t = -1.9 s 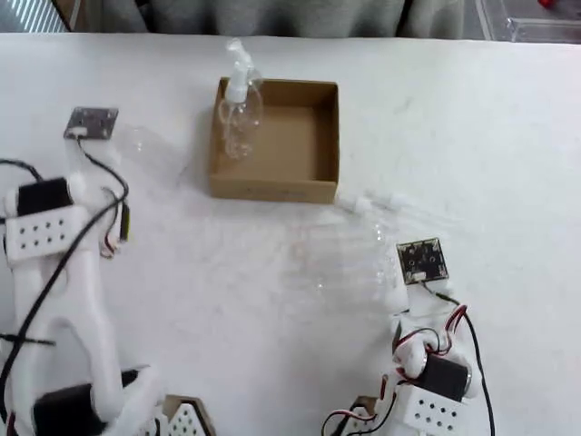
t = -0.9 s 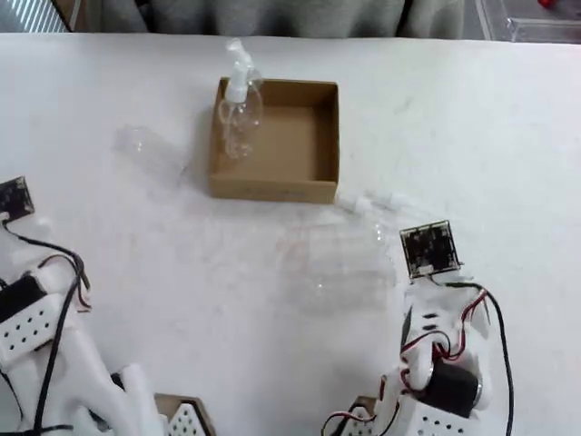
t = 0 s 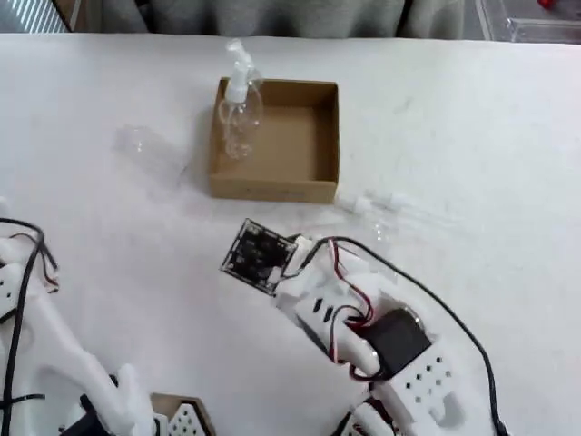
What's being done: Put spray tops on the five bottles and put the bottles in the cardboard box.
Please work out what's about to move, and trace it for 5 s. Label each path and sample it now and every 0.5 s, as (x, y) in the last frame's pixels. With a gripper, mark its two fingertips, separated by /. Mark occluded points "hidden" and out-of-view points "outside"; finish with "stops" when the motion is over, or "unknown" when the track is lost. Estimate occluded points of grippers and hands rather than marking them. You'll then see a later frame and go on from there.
clear plastic bottle: (153, 156) (153, 156) (153, 156) (153, 156) (153, 156) (153, 156) (153, 156) (152, 157) (151, 158) (148, 164) (141, 175)
left gripper: (9, 250)/(22, 245) (88, 260)/(114, 263) (166, 271)/(206, 281) (174, 246)/(225, 248) (135, 199)/(195, 181) (122, 173)/(172, 148) (124, 163)/(164, 134) (124, 163)/(159, 134) (125, 166)/(157, 140) (121, 169)/(153, 148) (111, 174)/(145, 159)
right gripper: (283, 256)/(294, 240) (315, 275)/(332, 256) (347, 294)/(371, 273) (360, 302)/(386, 280) (360, 302)/(386, 280) (357, 306)/(383, 284) (356, 309)/(381, 287) (355, 308)/(380, 286) (355, 306)/(379, 284) (326, 304)/(350, 282) (257, 301)/(281, 280)

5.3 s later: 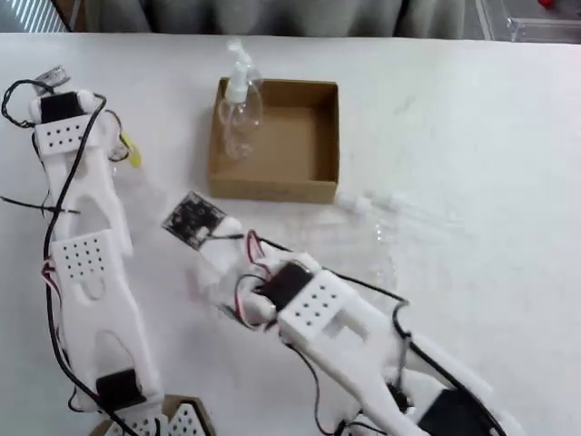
clear plastic bottle: (136, 182) (135, 193) (133, 193) (142, 194) (158, 210) (181, 216) (194, 205) (192, 198) (205, 210) (213, 215) (216, 213)
white spray top with tube: (208, 285) (208, 285) (208, 285) hidden (278, 202) (360, 210) (437, 178) (394, 101) (256, 54) (201, 48) (220, 50)
left gripper: (105, 177)/(140, 166) (107, 188)/(143, 179) (107, 187)/(145, 178) (115, 186)/(152, 175) (134, 184)/(178, 180) (160, 187)/(213, 192) (171, 178)/(226, 192) (168, 168)/(224, 184) (182, 177)/(235, 198) (192, 180)/(244, 209) (194, 181)/(246, 204)
right gripper: (216, 300)/(240, 278) (198, 286)/(223, 267) (196, 285)/(215, 272) (195, 269)/(213, 256) (248, 227)/(276, 209) (335, 212)/(382, 197) (399, 177)/(469, 163) (359, 95)/(428, 80) (228, 41)/(285, 26) (174, 32)/(220, 15) (194, 31)/(241, 15)

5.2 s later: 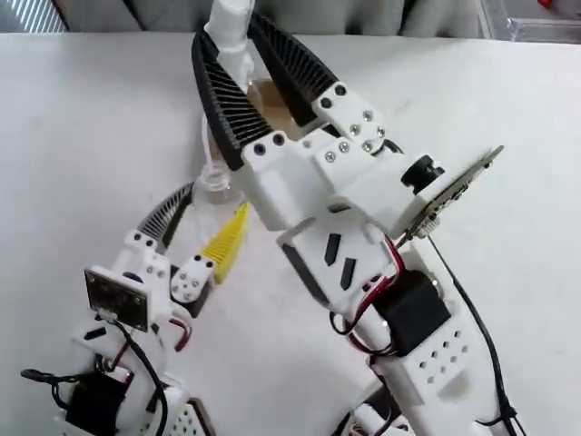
clear plastic bottle: (218, 212) (219, 213) (219, 212) (219, 212) (219, 212) (219, 212) (215, 210) (210, 207) (208, 203) (214, 202) (221, 201)
white spray top with tube: (228, 51) (228, 60) (230, 57) (238, 48) (232, 95) (218, 146) (209, 155) (203, 154) (193, 144) (192, 147) (192, 150)
left gripper: (195, 182)/(247, 202) (197, 182)/(249, 203) (196, 182)/(248, 202) (195, 182)/(247, 200) (195, 182)/(247, 201) (194, 182)/(246, 201) (190, 180)/(242, 199) (184, 177)/(237, 195) (176, 177)/(230, 188) (179, 178)/(234, 189) (181, 178)/(238, 190)
right gripper: (202, 30)/(249, 15) (201, 41)/(245, 25) (203, 38)/(248, 23) (214, 33)/(258, 19) (211, 85)/(251, 71) (195, 139)/(231, 118) (225, 177)/(248, 161) (266, 213)/(274, 205) (260, 228)/(267, 224) (248, 237)/(255, 232) (235, 246)/(243, 239)

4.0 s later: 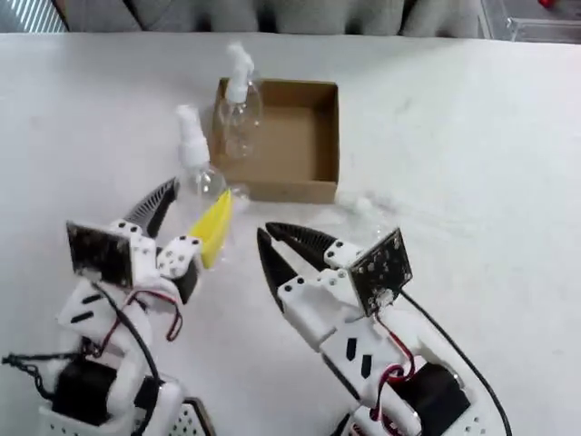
clear plastic bottle: (208, 203) (214, 202) (221, 201) (227, 201) (219, 183) (217, 162) (215, 140) (216, 132) (219, 132) stops
white spray top with tube: (193, 144) (192, 147) (192, 150) (191, 154) (182, 144) (181, 121) (183, 96) (189, 86) (197, 87) (205, 88) (206, 89)
left gripper: (176, 177)/(230, 188) (179, 178)/(234, 189) (181, 178)/(238, 190) (183, 179)/(242, 192) (179, 167)/(234, 174) (180, 146)/(232, 151) (182, 123)/(231, 127) (186, 114)/(233, 117) (192, 115)/(237, 118) (197, 116)/(241, 118) (198, 117)/(240, 118)
right gripper: (260, 228)/(267, 224) (248, 237)/(255, 232) (235, 246)/(243, 239) (223, 255)/(231, 246) (247, 254)/(253, 249) (321, 251)/(329, 250) (409, 248)/(418, 250) (442, 247)/(451, 250) (438, 247)/(448, 250) (434, 248)/(444, 250) (432, 248)/(443, 250)

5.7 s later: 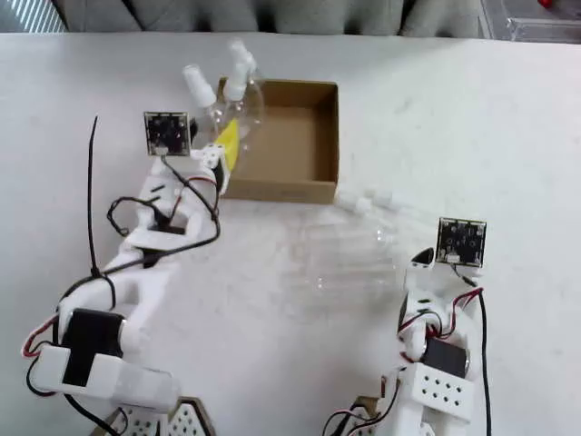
clear plastic bottle: (218, 134) (221, 144) (221, 146) (222, 147) (226, 150) stops
white spray top with tube: (202, 91) (207, 104) (207, 107) (210, 109) (220, 117) (220, 123) stops
left gripper: (194, 118)/(236, 118) (197, 130)/(239, 131) (198, 134)/(241, 134) (199, 135)/(243, 137) (202, 143)/(252, 147) (202, 149)/(252, 153) (198, 162)/(250, 169) (192, 207)/(240, 217) (187, 236)/(213, 241) (184, 254)/(196, 256) (185, 254)/(197, 257)
right gripper: (432, 248)/(443, 250) (432, 248)/(443, 250) (432, 248)/(443, 250) (432, 248)/(443, 250) (432, 248)/(443, 250) (432, 248)/(443, 250) (432, 248)/(443, 250) (432, 248)/(443, 250) (432, 248)/(443, 250) (409, 258)/(420, 252) (351, 284)/(362, 259)

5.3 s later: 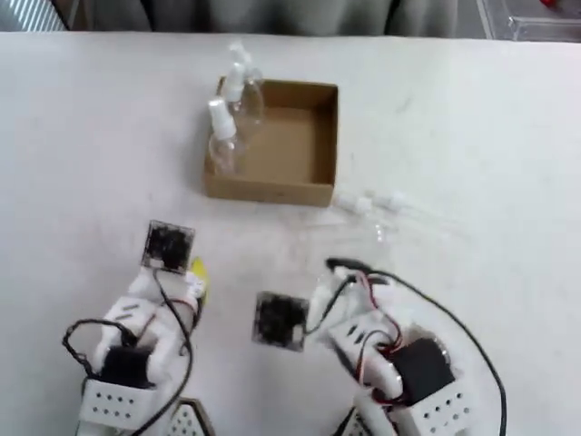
right gripper: (316, 300)/(327, 263) (332, 277)/(336, 221) (376, 232)/(383, 190) (387, 215)/(394, 186) (390, 200)/(398, 179) (392, 183)/(403, 167) (394, 167)/(408, 155) (396, 160)/(414, 149) (310, 205)/(330, 196) (249, 249)/(268, 242) (231, 265)/(248, 258)

